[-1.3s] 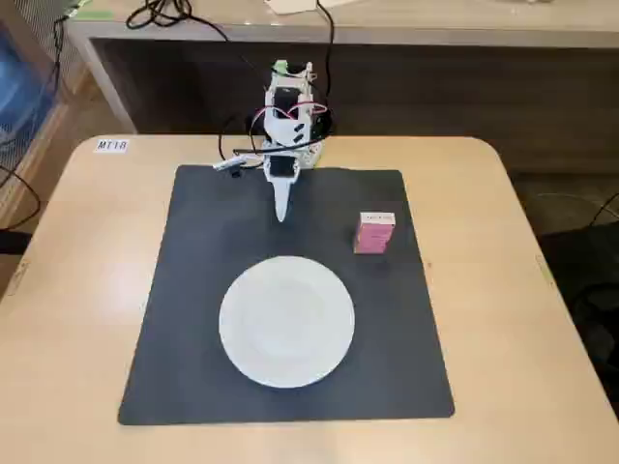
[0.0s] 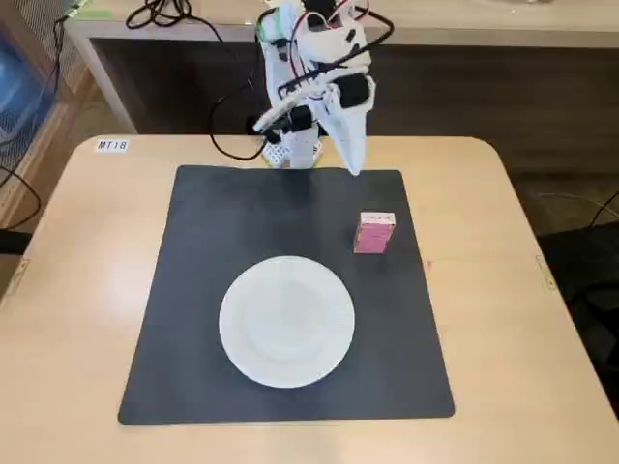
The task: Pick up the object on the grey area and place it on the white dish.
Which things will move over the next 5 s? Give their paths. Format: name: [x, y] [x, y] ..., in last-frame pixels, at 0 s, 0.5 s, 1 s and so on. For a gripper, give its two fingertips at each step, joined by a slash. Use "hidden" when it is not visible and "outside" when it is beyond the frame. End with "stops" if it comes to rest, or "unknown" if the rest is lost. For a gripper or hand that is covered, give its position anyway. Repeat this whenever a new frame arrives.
small pink box: [374, 233] [374, 233] [374, 233] [374, 233] [374, 233] [374, 233] [373, 233] [362, 233] [307, 257] [274, 277] [271, 282]
white robot gripper: [356, 174]/[352, 172] [377, 183]/[373, 181] [397, 192]/[393, 191] [401, 218]/[389, 187] [386, 230]/[376, 193] [376, 255]/[372, 215] [378, 250]/[373, 223] [369, 249]/[364, 230] [316, 277]/[312, 255] [281, 295]/[278, 274] [278, 300]/[274, 278]

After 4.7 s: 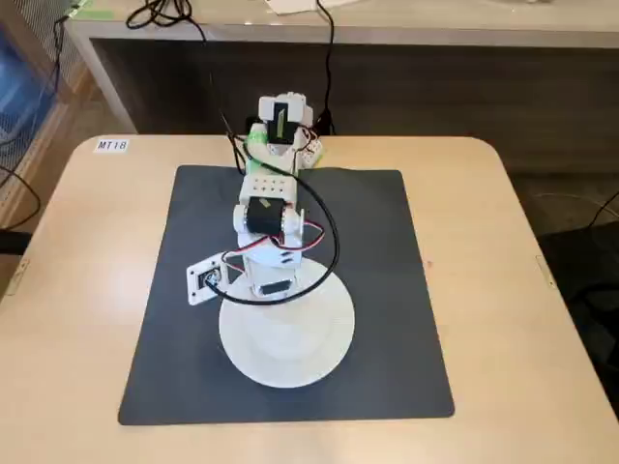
small pink box: [272, 279] [271, 284] [270, 288] [268, 291] stops
white robot gripper: [278, 296]/[275, 276] [278, 303]/[274, 280] [277, 315]/[272, 281] [277, 328]/[271, 282] [277, 341]/[269, 283] [273, 321]/[266, 263] [264, 270]/[261, 216] [268, 233]/[267, 193] [280, 206]/[280, 186] [292, 200]/[292, 193] [294, 216]/[294, 211]

